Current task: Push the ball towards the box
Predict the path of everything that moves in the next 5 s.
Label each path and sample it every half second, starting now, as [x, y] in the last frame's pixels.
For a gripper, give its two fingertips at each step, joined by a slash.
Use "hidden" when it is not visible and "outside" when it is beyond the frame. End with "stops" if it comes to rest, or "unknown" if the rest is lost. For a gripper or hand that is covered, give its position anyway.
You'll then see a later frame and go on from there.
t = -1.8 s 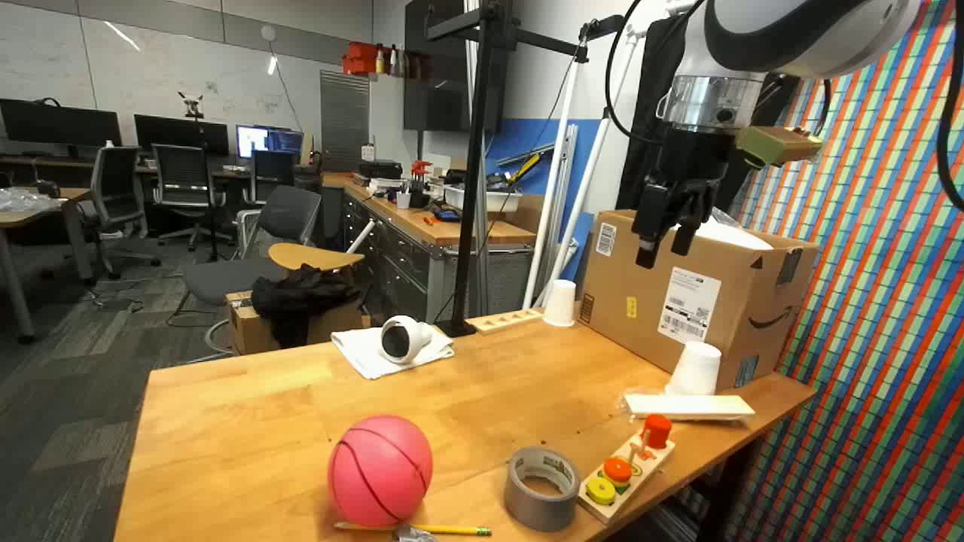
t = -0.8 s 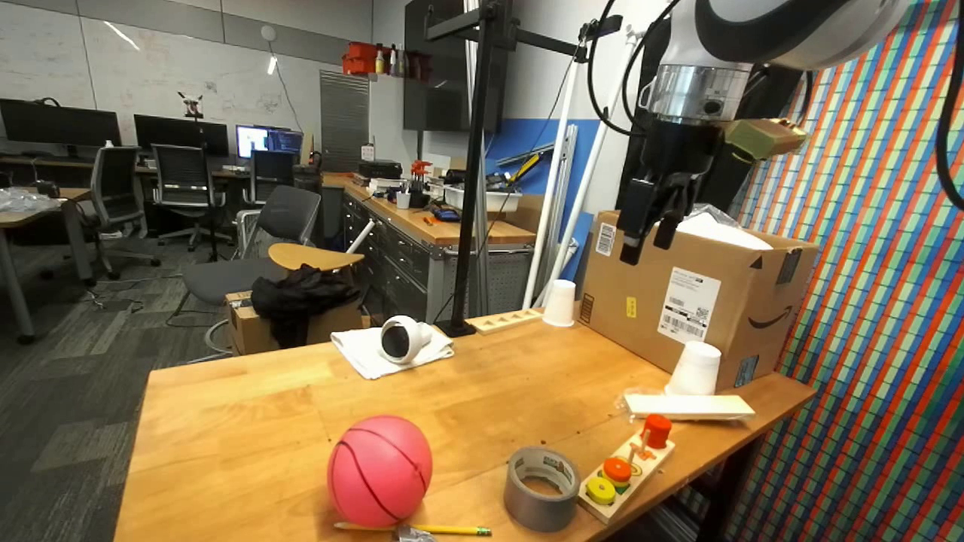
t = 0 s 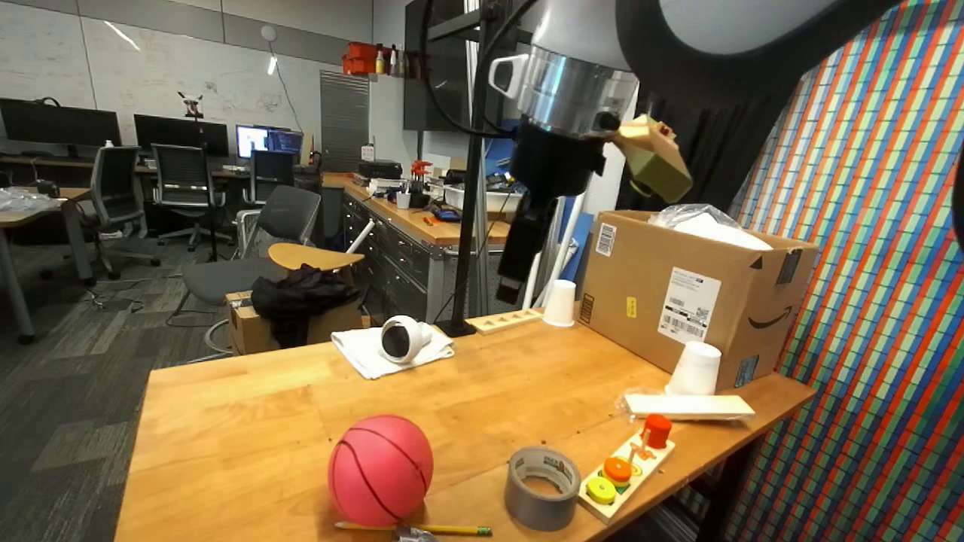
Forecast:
pink basketball: [381, 470] [381, 470] [381, 470] [381, 470] [381, 470] [423, 431] [468, 399] [529, 380] hidden hidden hidden
gripper: [526, 254]/[510, 296] [371, 292]/[354, 353] [284, 374]/[293, 450] [240, 458]/[285, 531] [298, 483]/[368, 524] [409, 382]/[460, 414] [512, 267]/[555, 301] [507, 302]/[559, 348] [500, 351]/[558, 403] [504, 374]/[564, 425] [505, 393]/[565, 443]

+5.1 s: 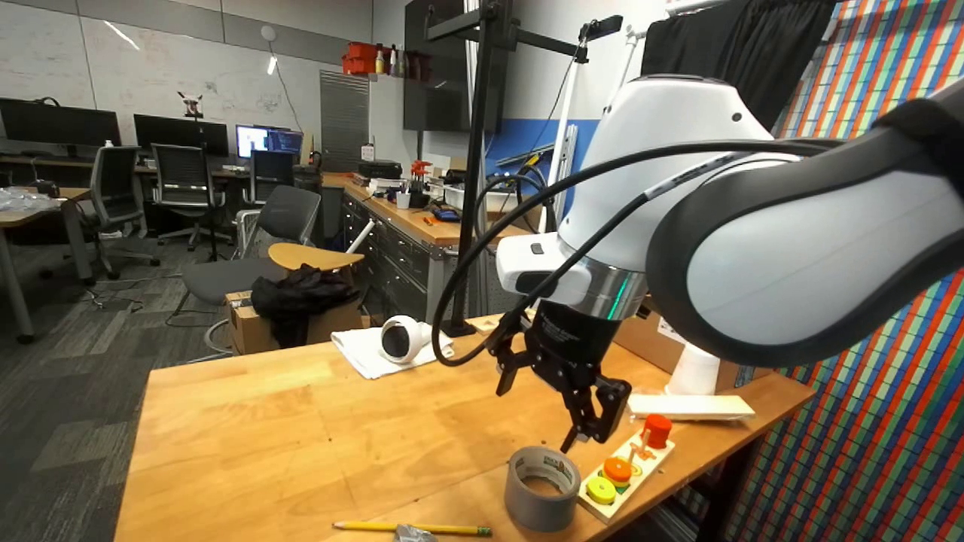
pink basketball: hidden [522, 324] [515, 330] [546, 347] [565, 353] [555, 344] [539, 332] [526, 323] [522, 327] [527, 333] [546, 341]
gripper: [504, 393]/[564, 443] [491, 365]/[546, 412] [483, 325]/[522, 364] [494, 309]/[525, 342] [517, 320]/[548, 347] [518, 325]/[549, 348] [506, 340]/[536, 363] [507, 332]/[535, 353] [502, 331]/[529, 353] [477, 327]/[503, 350] [485, 326]/[510, 349]

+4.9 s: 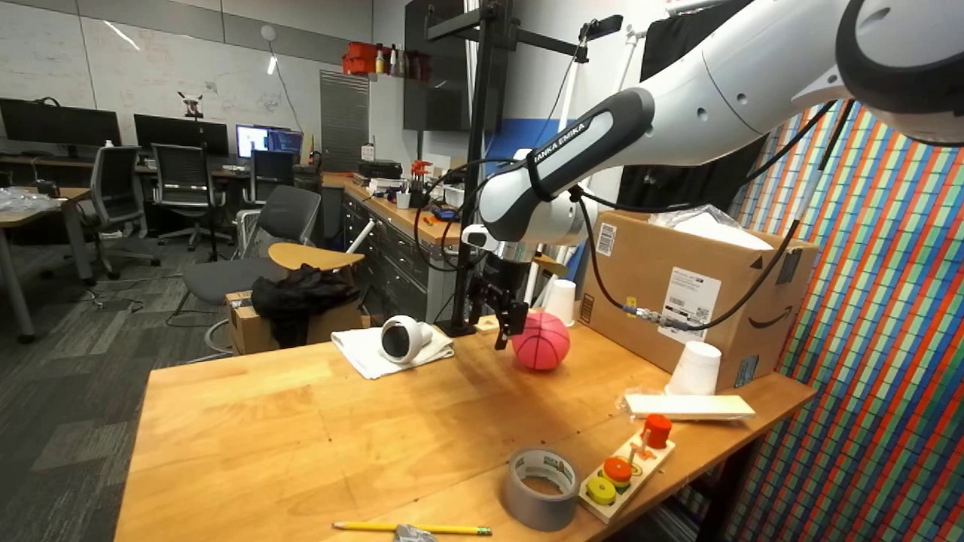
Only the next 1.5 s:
pink basketball: [541, 342] [562, 340] [587, 324] [565, 312]
gripper: [475, 325]/[500, 349] [545, 322]/[571, 342] [608, 243]/[636, 264] [592, 229]/[622, 252]

